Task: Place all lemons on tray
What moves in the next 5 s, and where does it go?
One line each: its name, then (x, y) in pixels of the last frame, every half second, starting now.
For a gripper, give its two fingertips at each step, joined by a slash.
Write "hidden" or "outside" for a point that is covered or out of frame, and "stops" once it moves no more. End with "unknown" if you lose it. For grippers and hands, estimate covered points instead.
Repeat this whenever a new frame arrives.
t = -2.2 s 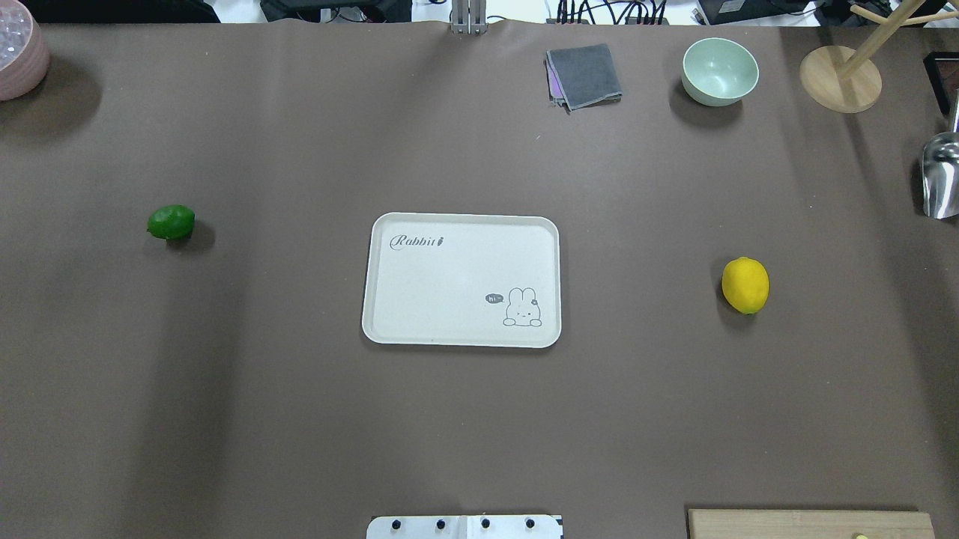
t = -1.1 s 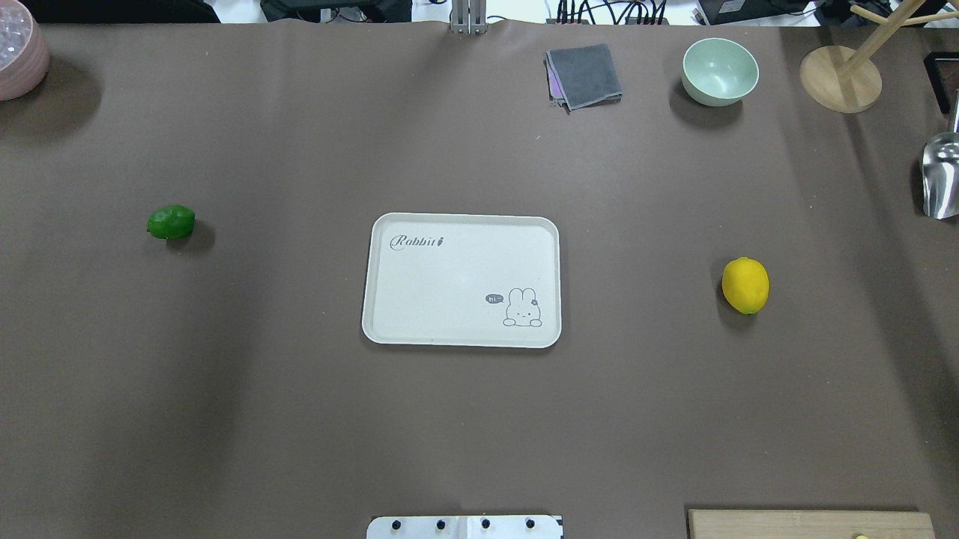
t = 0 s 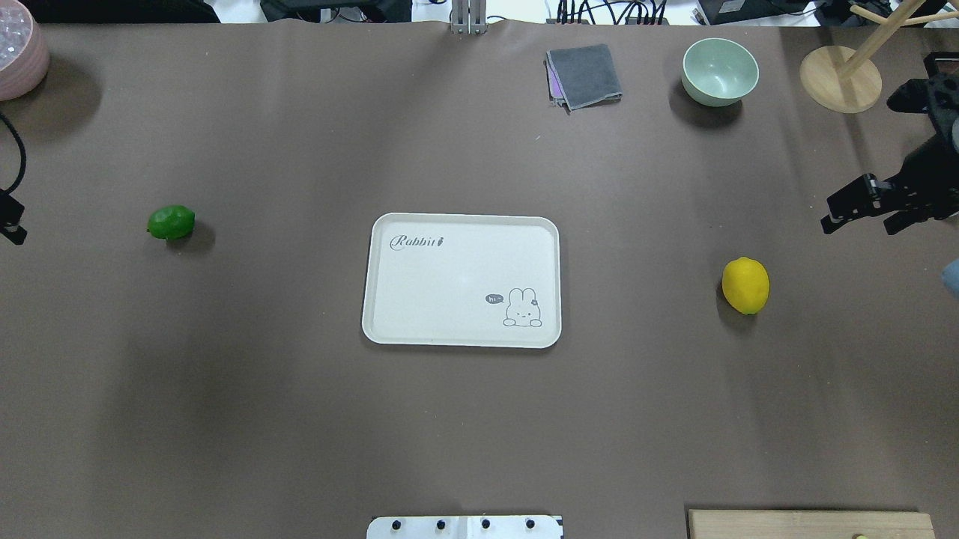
green lime: (171, 223) (171, 223) (171, 223) (171, 223) (173, 223) (179, 223) (171, 215) (144, 203) (122, 189) (136, 168) (155, 150)
yellow lemon: (745, 284) (745, 284) (745, 284) (745, 284) (745, 284) (745, 284) (746, 286) (741, 284) (714, 273) (645, 247) (593, 231)
robot's left gripper: outside/(18, 240) (31, 221)/(95, 216) (85, 213)/(144, 204) (134, 219)/(189, 207) (150, 228)/(203, 217) (158, 229)/(201, 221) (152, 223)/(194, 214) (128, 205)/(174, 195) (91, 201)/(142, 191) (110, 175)/(167, 164) (131, 160)/(189, 142)
robot's right gripper: (827, 229)/(887, 229) (767, 251)/(826, 249) (751, 252)/(805, 248) (732, 258)/(785, 254) (723, 268)/(775, 263) (722, 276)/(774, 270) (721, 285)/(771, 279) (720, 289)/(756, 285) (697, 273)/(733, 268) (617, 252)/(652, 240) (565, 237)/(599, 220)

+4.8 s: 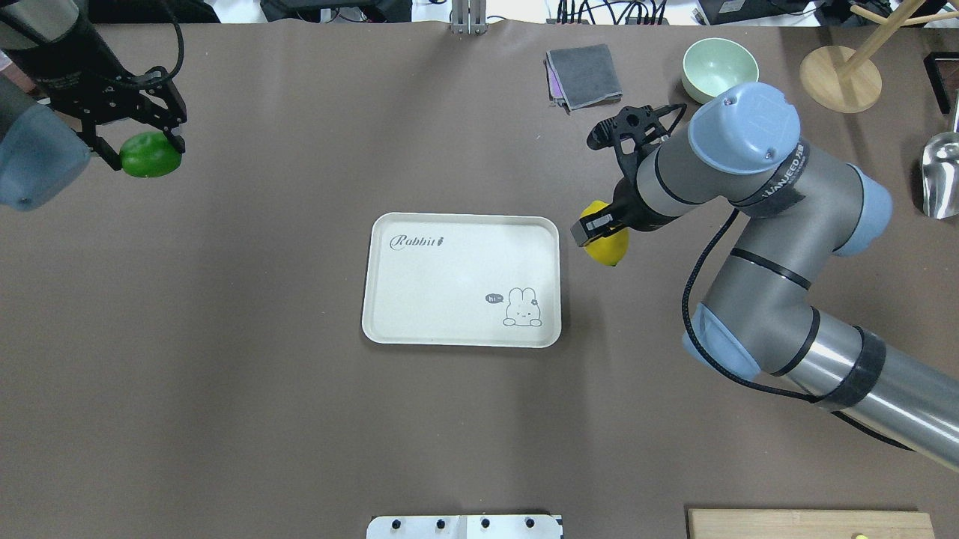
green lime: (150, 154) (181, 161) (234, 188) (282, 199) (362, 215) (401, 233) (423, 255) (431, 264) stops
yellow lemon: (604, 234) (575, 239) (545, 258) (542, 266) (536, 268) (532, 258) stops
robot's left gripper: (122, 166)/(179, 151) (146, 166)/(203, 145) (215, 203)/(267, 182) (283, 215)/(330, 193) (346, 230)/(388, 208) (390, 251)/(429, 226) (414, 271)/(450, 244) (418, 280)/(457, 252) (396, 272)/(444, 239) (251, 234)/(310, 213) (100, 210)/(165, 201)
robot's right gripper: (584, 240)/(619, 225) (541, 240)/(575, 223) (527, 266)/(559, 248) (525, 276)/(557, 258) (520, 255)/(565, 231) (540, 225)/(588, 203) (604, 217)/(654, 203) (702, 230)/(756, 223) (792, 257)/(848, 246) (918, 248)/outside outside

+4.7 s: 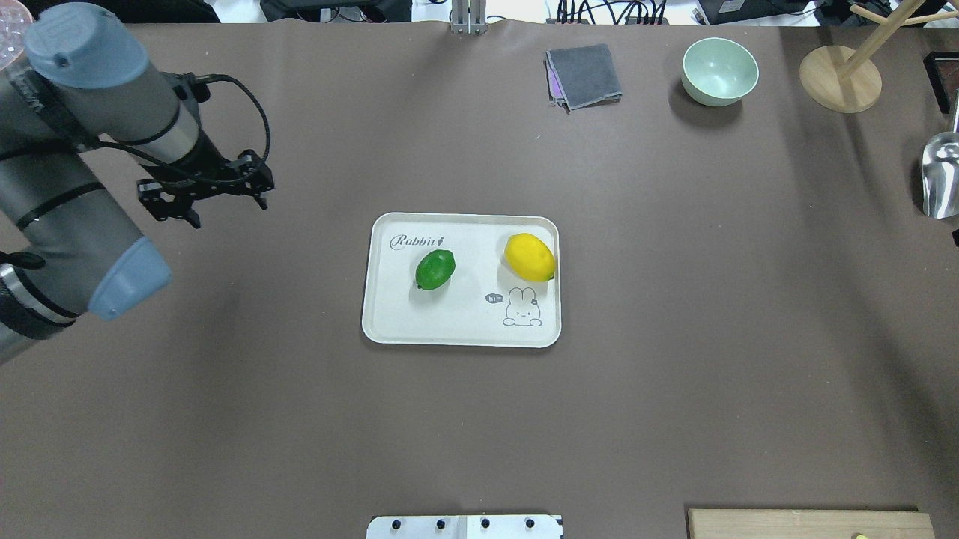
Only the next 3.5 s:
robot's left gripper: (205, 224)/(266, 207) (56, 210)/(122, 202) outside outside outside outside outside outside
robot's right gripper: (956, 242)/outside outside outside outside outside outside outside outside

